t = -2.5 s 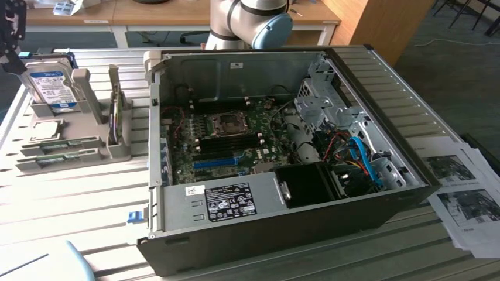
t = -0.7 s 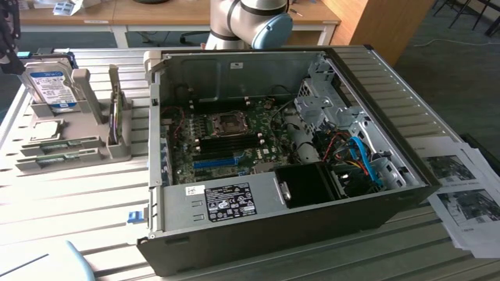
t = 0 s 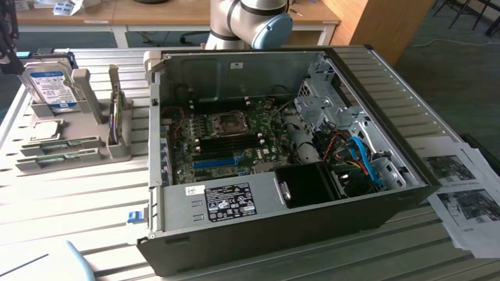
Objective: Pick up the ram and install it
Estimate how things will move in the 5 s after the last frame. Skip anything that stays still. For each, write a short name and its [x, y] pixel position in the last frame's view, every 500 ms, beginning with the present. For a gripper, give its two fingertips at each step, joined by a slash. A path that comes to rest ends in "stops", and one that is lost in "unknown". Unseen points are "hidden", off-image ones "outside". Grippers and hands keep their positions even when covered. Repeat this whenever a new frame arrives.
black two-finger gripper: [15, 74]/[17, 72] [14, 74]/[16, 72] [14, 75]/[15, 72] [13, 75]/[15, 73] [13, 75]/[14, 73] [14, 76]/[14, 73] [14, 77]/[15, 75] [16, 79]/[16, 76] [17, 82]/[18, 79] [19, 84]/[20, 81] [20, 85]/[21, 83]

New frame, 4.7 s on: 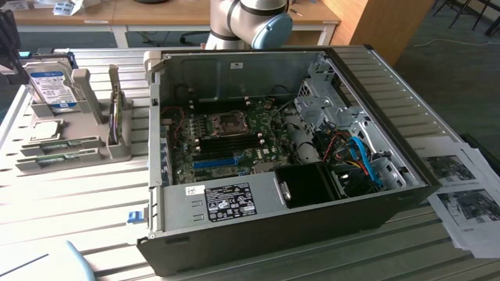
black two-finger gripper: [20, 84]/[20, 82] [21, 86]/[22, 84] [22, 88]/[23, 86] [23, 90]/[24, 88] [25, 92]/[26, 89] [26, 94]/[27, 92] [28, 96]/[29, 94] [29, 98]/[30, 96] [30, 100]/[31, 98] [32, 102]/[33, 100] [33, 105]/[34, 102]

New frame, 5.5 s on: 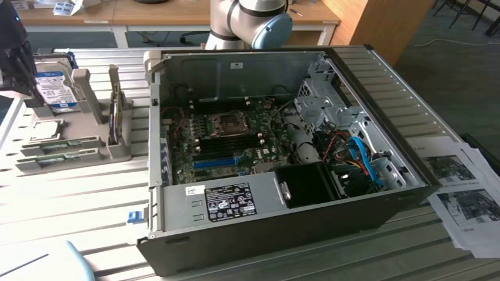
black two-finger gripper: [35, 107]/[36, 105] [37, 109]/[37, 107] [39, 112]/[39, 110] [40, 115]/[41, 112] [42, 117]/[43, 115] [43, 120]/[44, 117] [45, 122]/[46, 120] stops

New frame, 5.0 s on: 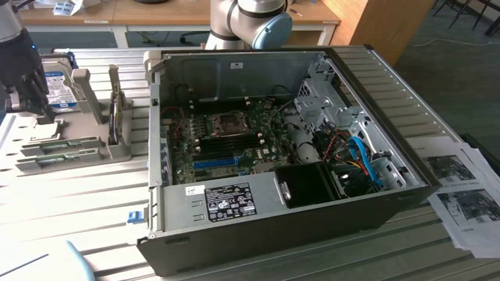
black two-finger gripper: [45, 124]/[46, 122] [45, 125]/[46, 122] [45, 125]/[46, 123] [45, 126]/[46, 124] [45, 128]/[45, 125] [44, 129]/[45, 127] [43, 130]/[44, 128] [43, 132]/[44, 129] stops

